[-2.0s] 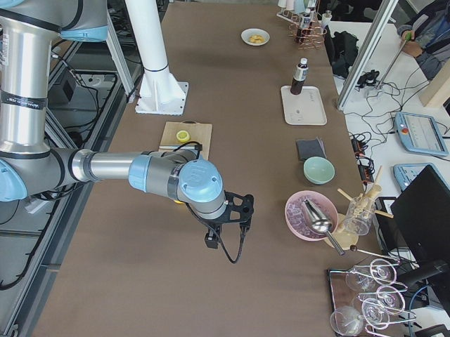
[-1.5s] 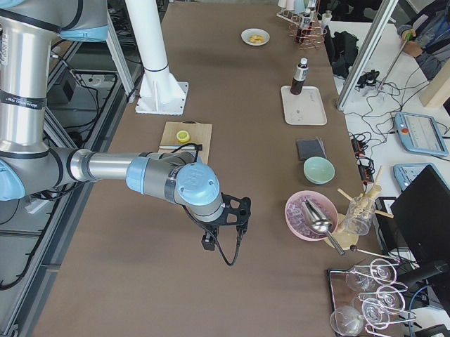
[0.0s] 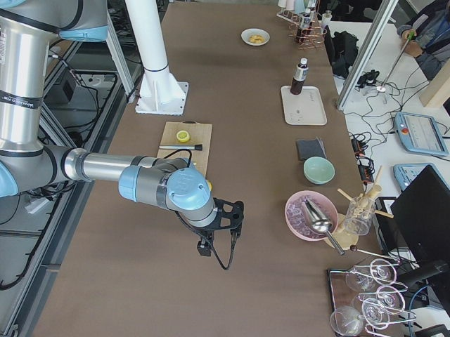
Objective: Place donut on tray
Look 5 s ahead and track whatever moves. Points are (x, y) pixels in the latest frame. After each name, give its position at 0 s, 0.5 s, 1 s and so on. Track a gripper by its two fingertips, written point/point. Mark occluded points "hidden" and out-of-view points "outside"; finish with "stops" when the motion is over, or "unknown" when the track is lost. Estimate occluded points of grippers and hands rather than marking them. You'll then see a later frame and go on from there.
white plate with donut: (255, 37) (255, 37) (255, 37) (255, 37) (255, 37) (255, 37) (255, 38) (252, 41) (257, 40) (258, 43) (255, 48)
left gripper: (205, 256)/(207, 246) (206, 254)/(208, 244) (209, 249)/(211, 239) (212, 245)/(213, 235) (213, 242)/(214, 232) (214, 239)/(214, 229) (214, 236)/(215, 226) (216, 230)/(217, 220) (226, 212)/(227, 203) (241, 182)/(242, 174) (251, 143)/(253, 136)
right gripper: outside outside outside outside outside outside (253, 34)/(254, 31) (254, 36)/(255, 34) (258, 33)/(258, 31) (257, 35)/(258, 33) (250, 44)/(251, 42)

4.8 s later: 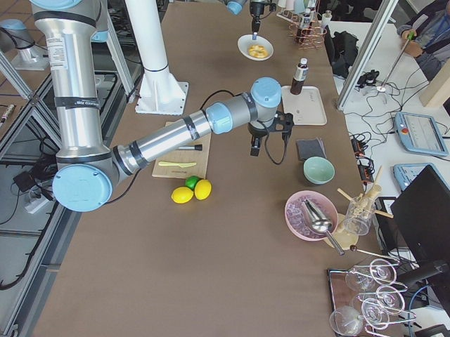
white plate with donut: (255, 48) hidden hidden (244, 85) (245, 85) (246, 84) (261, 88) (282, 95) (297, 101) (305, 108) (306, 108)
left gripper: (254, 155)/(255, 147) (248, 126)/(250, 119) (242, 105)/(244, 99) (236, 99)/(239, 93) (237, 97)/(239, 93) (237, 96)/(238, 93) (251, 98)/(252, 96) (271, 103)/(272, 101) (284, 107)/(286, 105) (291, 111)/(293, 109) (289, 113)/(291, 110)
right gripper: (254, 39)/(255, 37) (245, 52)/(245, 50) (239, 64)/(239, 62) (238, 75)/(239, 73) (241, 72)/(242, 69) (244, 69)/(245, 65) (249, 61)/(249, 57) (255, 51)/(252, 48) (258, 41)/(253, 39) (257, 34)/(252, 31) (256, 31)/(252, 29)

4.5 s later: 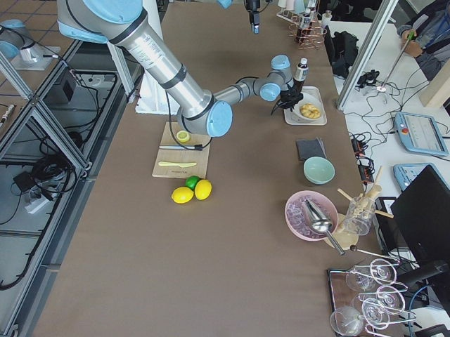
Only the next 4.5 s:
left gripper: (292, 111)/(293, 109) (289, 114)/(291, 110) (286, 116)/(289, 111) (278, 137)/(281, 131) (258, 194)/(260, 185) (247, 217)/(248, 208) (239, 228)/(239, 218) (231, 239)/(231, 228) stops

